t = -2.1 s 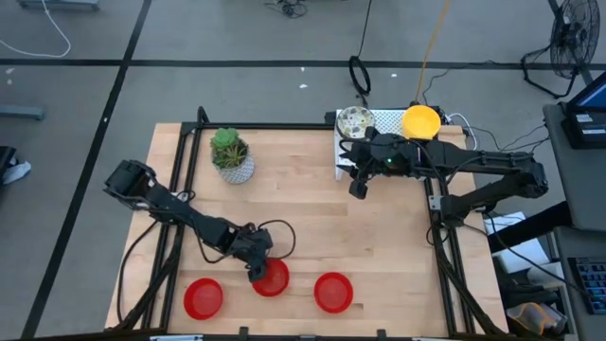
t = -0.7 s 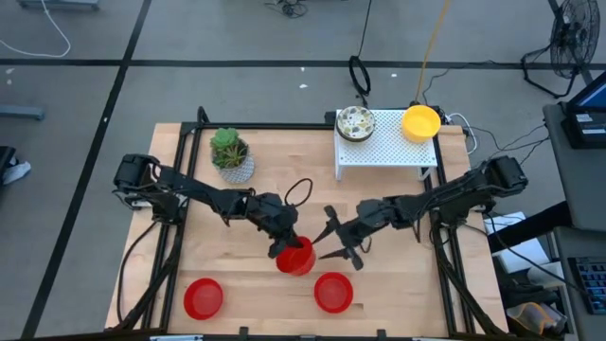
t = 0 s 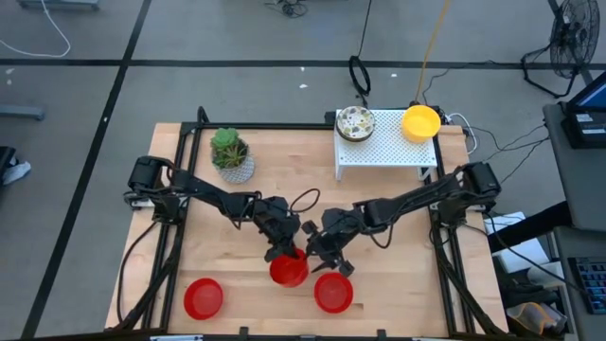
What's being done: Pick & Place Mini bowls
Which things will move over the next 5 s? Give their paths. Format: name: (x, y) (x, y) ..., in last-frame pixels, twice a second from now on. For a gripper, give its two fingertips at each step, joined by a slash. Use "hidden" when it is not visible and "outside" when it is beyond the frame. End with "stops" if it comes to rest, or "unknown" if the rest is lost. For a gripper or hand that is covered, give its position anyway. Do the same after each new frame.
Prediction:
red mini bowl: (289, 268) (284, 271) (283, 269) (291, 259) (303, 249) (321, 235) (350, 207) (374, 175) (384, 154) (389, 146) (390, 147)
robot's left gripper: (299, 257)/(299, 257) (296, 262)/(296, 262) (297, 261)/(297, 261) (305, 250)/(305, 252) (311, 240)/(308, 252) (317, 220)/(314, 234) (318, 213)/(316, 226) (318, 215)/(316, 228) (317, 216)/(315, 229) (316, 216)/(315, 229) (309, 227)/(307, 238)
robot's right gripper: (312, 274)/(304, 264) (307, 272)/(302, 267) (305, 272)/(303, 269) (307, 271)/(307, 271) (311, 269)/(311, 269) (329, 256)/(329, 256) (356, 227)/(356, 227) (371, 186)/(371, 186) (377, 161)/(377, 161) (377, 158)/(379, 155) (361, 192)/(362, 187)

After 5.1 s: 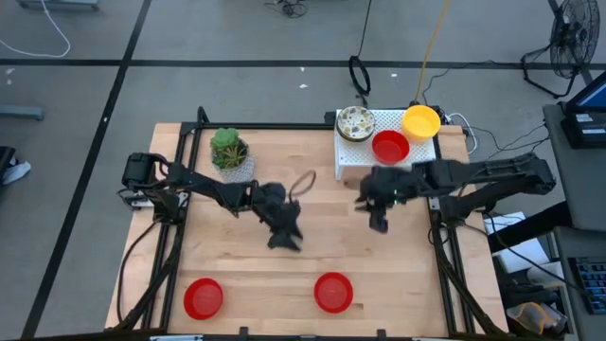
red mini bowl: (203, 298) (203, 298) (203, 298) (203, 298) (203, 298) (203, 298) (203, 298) (203, 298) (216, 295) (242, 279) (296, 279)
robot's left gripper: (304, 239)/(301, 250) (271, 299)/(270, 306) (245, 328)/(250, 333) (269, 310)/(272, 316) (295, 279)/(297, 285) (280, 275)/(284, 282) (234, 309)/(242, 315) (210, 308)/(220, 312) (222, 298)/(229, 303) (253, 295)/(253, 295) (314, 294)/(314, 294)
robot's right gripper: (355, 207)/(356, 202) (345, 234)/(344, 226) (346, 234)/(343, 226) (342, 223)/(340, 214) (341, 223)/(339, 214) (341, 220)/(339, 210) (347, 228)/(345, 219) (347, 231)/(345, 222) (347, 231)/(345, 222) (347, 231)/(345, 222) (355, 273)/(349, 265)

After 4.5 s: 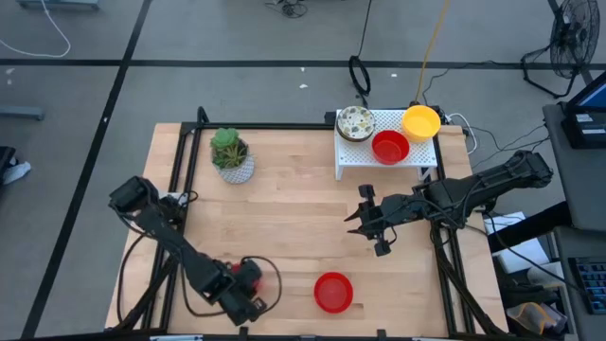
red mini bowl: (242, 279) (296, 279) (329, 285) (330, 294) (330, 293) (331, 292) (338, 278) (352, 224) (376, 158) (390, 137) (394, 138)
robot's left gripper: (253, 295)/(253, 295) (314, 294)/(314, 294) (319, 305)/(319, 305) (312, 309)/(311, 310) (310, 304)/(308, 306) (316, 302)/(311, 306) (333, 269)/(318, 291) (317, 200)/(321, 227) (306, 193)/(313, 219) (304, 194)/(310, 219) (303, 190)/(310, 214)
robot's right gripper: (347, 231)/(345, 222) (355, 273)/(349, 265) (355, 280)/(348, 272) (353, 298)/(341, 289) (351, 300)/(347, 297) (349, 297)/(349, 297) (355, 282)/(355, 282) (359, 236)/(359, 236) (368, 175)/(368, 174) (380, 148)/(380, 148) (384, 150)/(384, 150)

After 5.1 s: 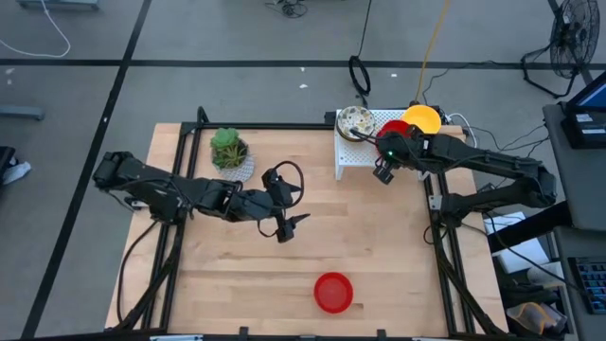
red mini bowl: (333, 292) (333, 292) (333, 292) (333, 292) (333, 292) (333, 292) (340, 289) (353, 215) (378, 158) (391, 137) (392, 138)
robot's left gripper: (303, 189)/(310, 213) (302, 189)/(309, 213) (291, 199)/(299, 221) (290, 209)/(298, 231) (289, 209)/(297, 231) (289, 211)/(296, 234) (289, 212)/(296, 235) (289, 212)/(296, 235) (290, 203)/(298, 225) stops
robot's right gripper: (386, 151)/(386, 150) (375, 159)/(380, 153) (355, 242)/(353, 235) (352, 263)/(351, 253) (343, 277)/(342, 265) (335, 278)/(335, 268) (334, 273)/(334, 272) (352, 200)/(352, 200) (392, 138)/(392, 138) (408, 127)/(408, 126) (405, 127)/(405, 127)

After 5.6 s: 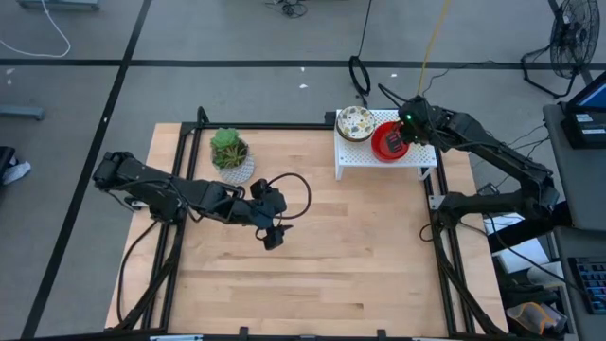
robot's left gripper: (286, 202)/(293, 225) (286, 202)/(292, 225) (269, 185)/(277, 208) (232, 171)/(243, 192) (213, 162)/(226, 178) (228, 183)/(238, 198) (246, 213)/(245, 236) (240, 196)/(244, 216) (235, 173)/(243, 190) (234, 161)/(242, 178) (238, 168)/(243, 187)
robot's right gripper: (403, 128)/(406, 126) (403, 125)/(411, 120) (401, 142)/(405, 136) (384, 167)/(385, 160) (376, 183)/(375, 176) (376, 189)/(375, 182) stops

